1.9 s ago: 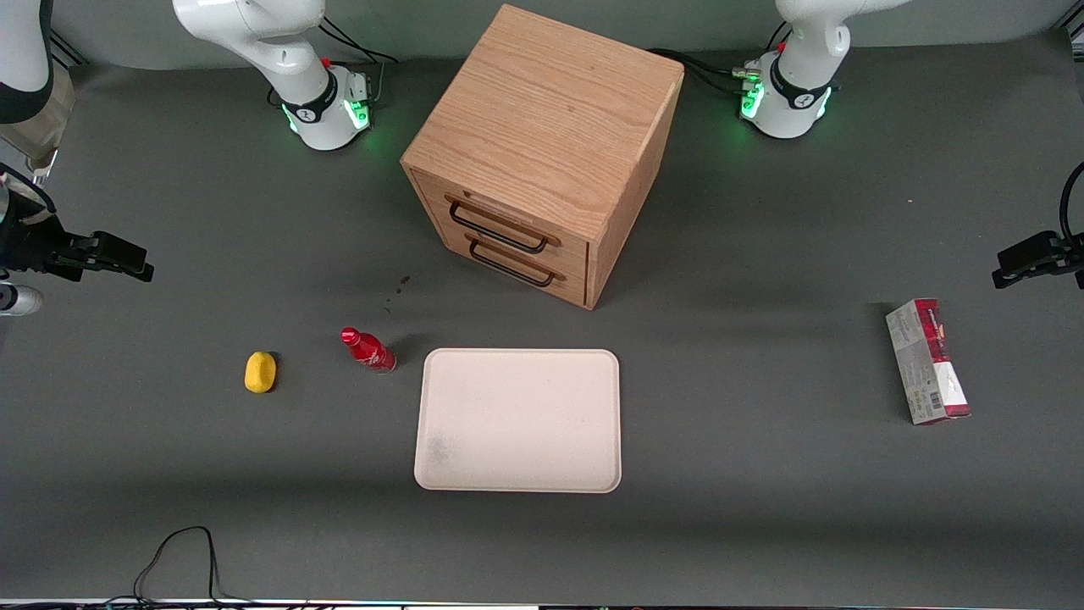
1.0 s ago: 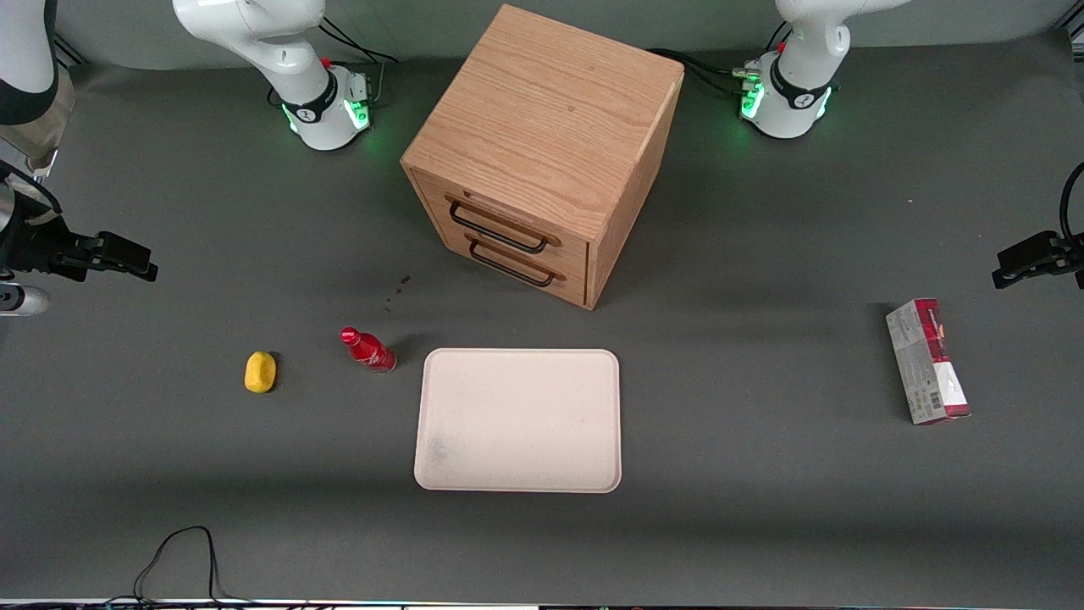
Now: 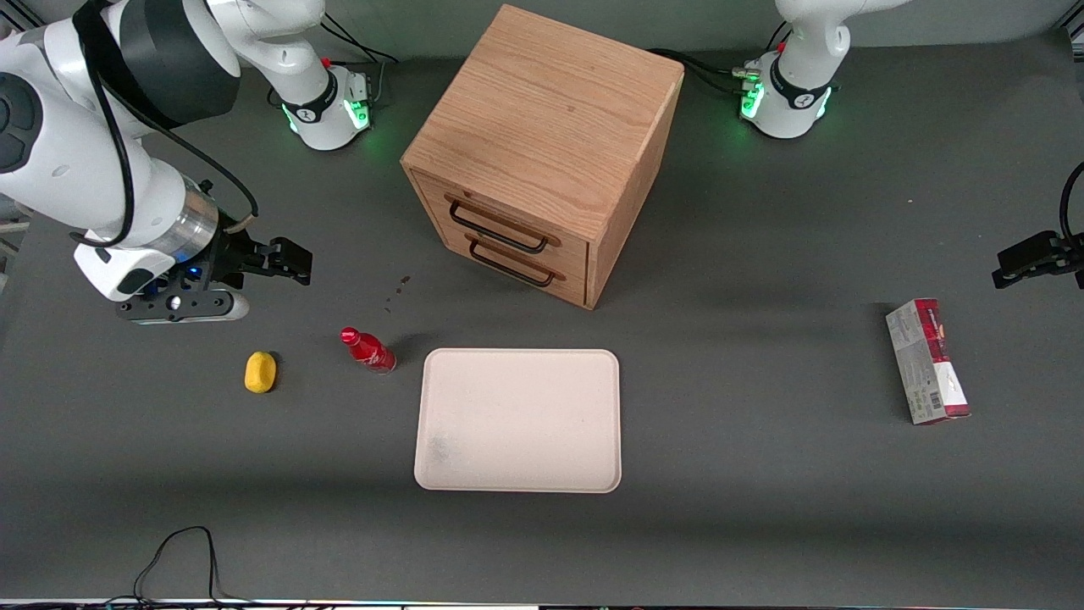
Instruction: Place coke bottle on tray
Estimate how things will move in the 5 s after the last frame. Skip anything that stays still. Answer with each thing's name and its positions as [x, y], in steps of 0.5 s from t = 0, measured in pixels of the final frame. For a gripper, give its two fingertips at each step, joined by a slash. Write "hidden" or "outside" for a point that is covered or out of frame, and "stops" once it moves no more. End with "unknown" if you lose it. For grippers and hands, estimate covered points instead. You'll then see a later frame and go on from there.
red coke bottle: [369, 351] [369, 351] [369, 351] [369, 351] [369, 351] [369, 351] [370, 353] [354, 344] [306, 316] [286, 305] [358, 352]
gripper: [244, 282]/[305, 279] [277, 301]/[334, 297] [313, 327]/[364, 324] [323, 334]/[372, 332] [321, 338]/[369, 338] [329, 337]/[378, 335] [344, 338]/[366, 337] [337, 343]/[354, 342] [273, 309]/[294, 309] [238, 276]/[260, 275] [312, 335]/[334, 333]

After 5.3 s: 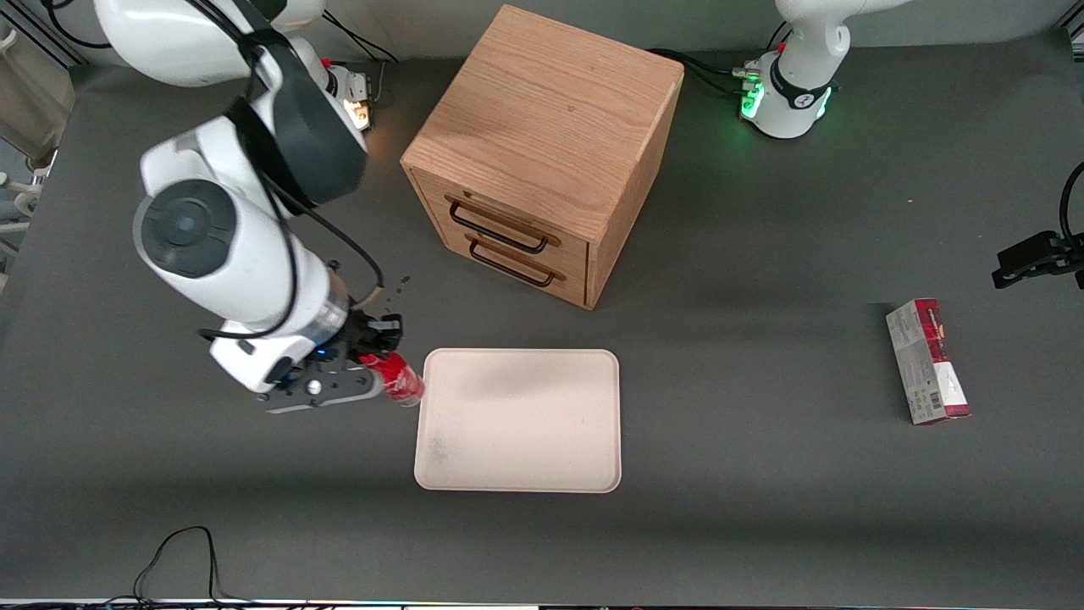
red coke bottle: [395, 376] [426, 413] [436, 434] stops
gripper: [364, 357]/[385, 354] [394, 399]/[413, 396] [414, 422]/[432, 419] [410, 425]/[431, 423] [372, 406]/[428, 402] [299, 323]/[364, 322] [187, 287]/[255, 288] [132, 272]/[197, 273] [109, 268]/[173, 272] stops

